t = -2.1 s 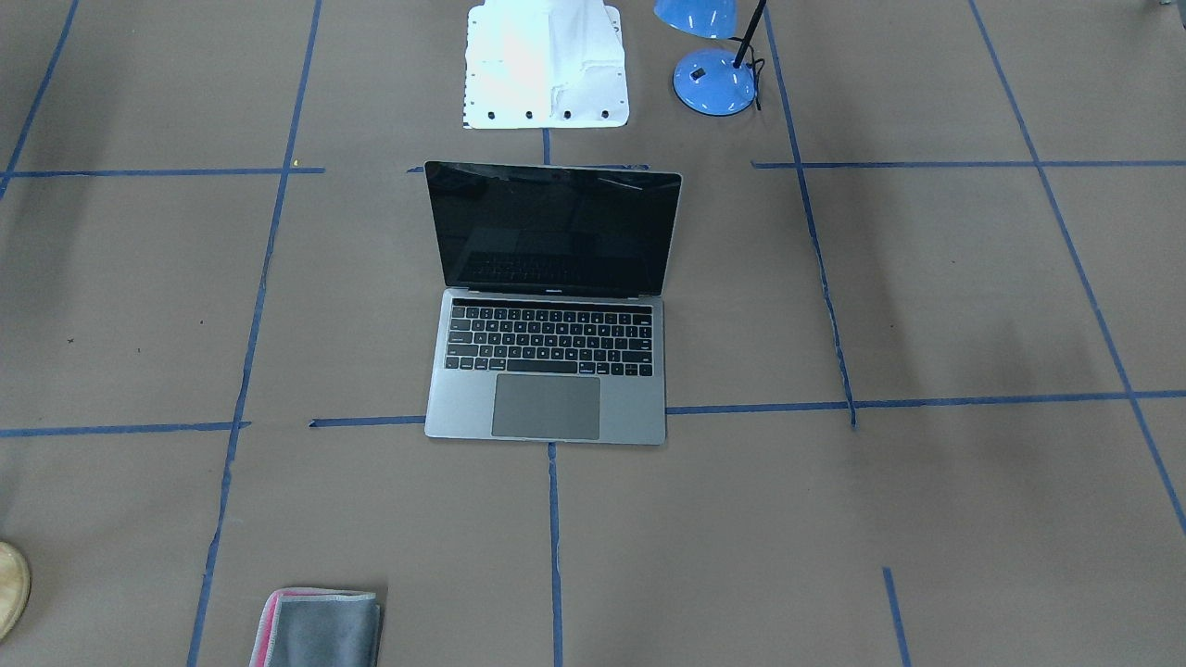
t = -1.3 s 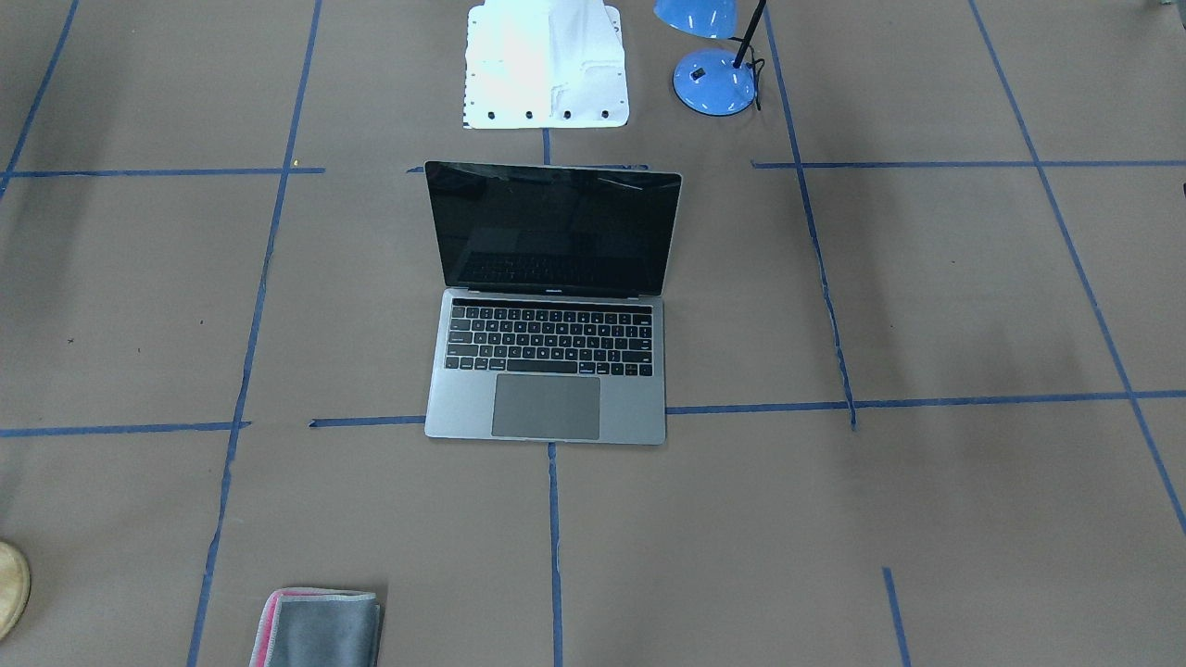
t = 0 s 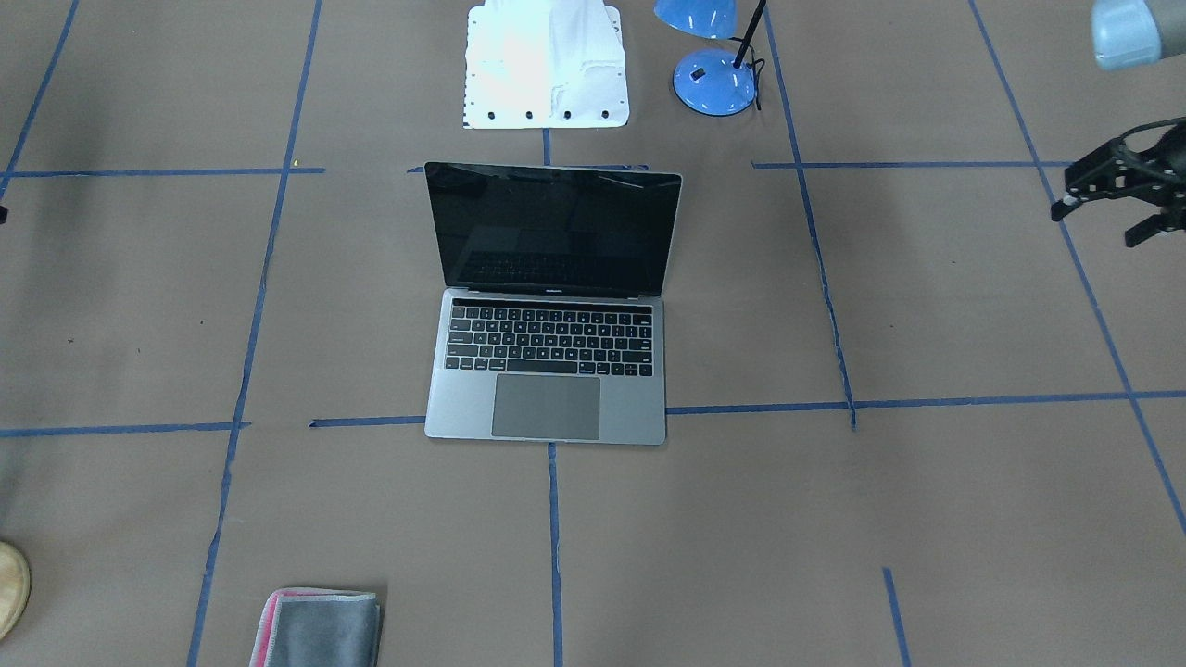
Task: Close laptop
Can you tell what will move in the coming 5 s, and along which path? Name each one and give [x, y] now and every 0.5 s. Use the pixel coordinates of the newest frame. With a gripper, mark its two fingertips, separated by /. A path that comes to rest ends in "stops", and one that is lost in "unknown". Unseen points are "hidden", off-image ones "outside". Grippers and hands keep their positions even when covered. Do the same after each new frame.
silver laptop: [550, 302] [550, 302] [550, 302] [550, 302] [550, 302] [550, 302] [550, 302] [550, 309] [550, 318] [549, 338] [547, 358]
robot's left gripper: [1060, 216]/[992, 190] [915, 191]/[858, 161] [773, 179]/[729, 153] [687, 162]/[661, 147] [647, 149]/[646, 149] [638, 161]/[638, 161] [650, 194]/[649, 194] [659, 206]/[658, 205] [659, 223]/[659, 223] [664, 248]/[663, 248] [656, 287]/[656, 287]
robot's right gripper: [77, 211]/[25, 243] [212, 147]/[171, 184] [324, 104]/[287, 142] [404, 98]/[378, 126] [453, 127]/[453, 127] [462, 138]/[462, 138] [469, 149]/[469, 149] [460, 175]/[460, 175] [464, 199]/[464, 199] [456, 238]/[456, 238] [446, 296]/[446, 296]

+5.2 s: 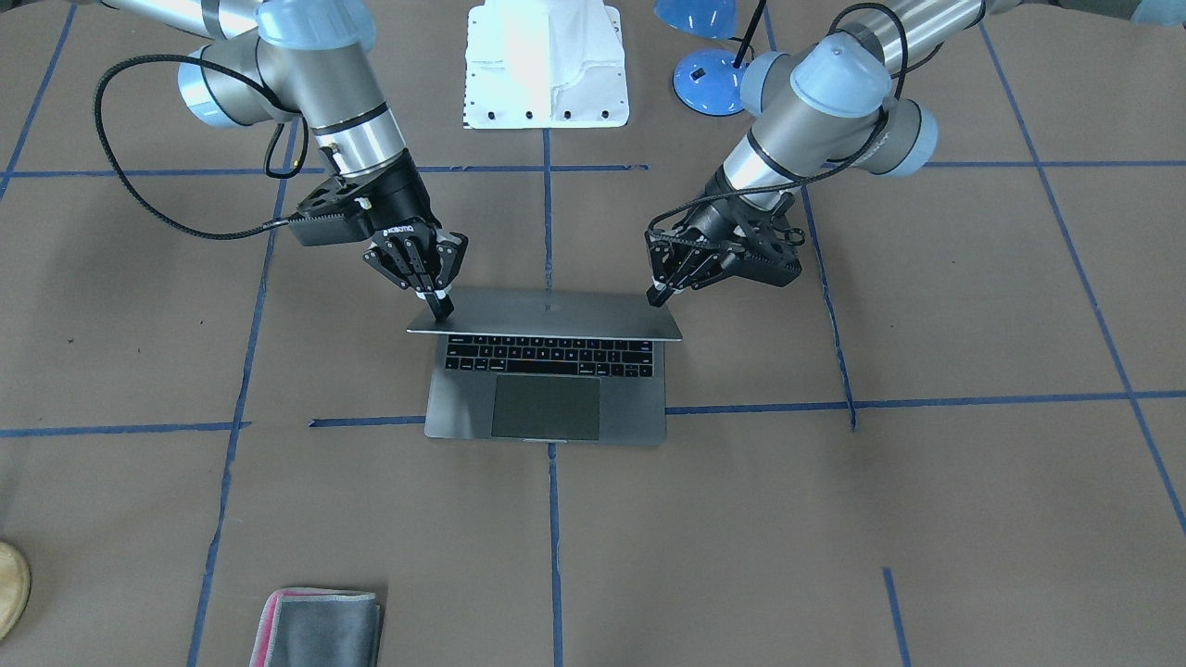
robot's left gripper: [653, 302]/[652, 302] [655, 349]/[654, 349] [658, 361]/[655, 361] [722, 338]/[678, 338] [832, 331]/[772, 321] [999, 359]/[929, 338] outside/[1150, 308] outside outside outside outside
robot's right gripper: [447, 314]/[447, 314] [451, 354]/[451, 354] [454, 358]/[451, 358] [439, 330]/[391, 324] [337, 310]/[262, 313] [169, 318]/[85, 334] outside outside stops

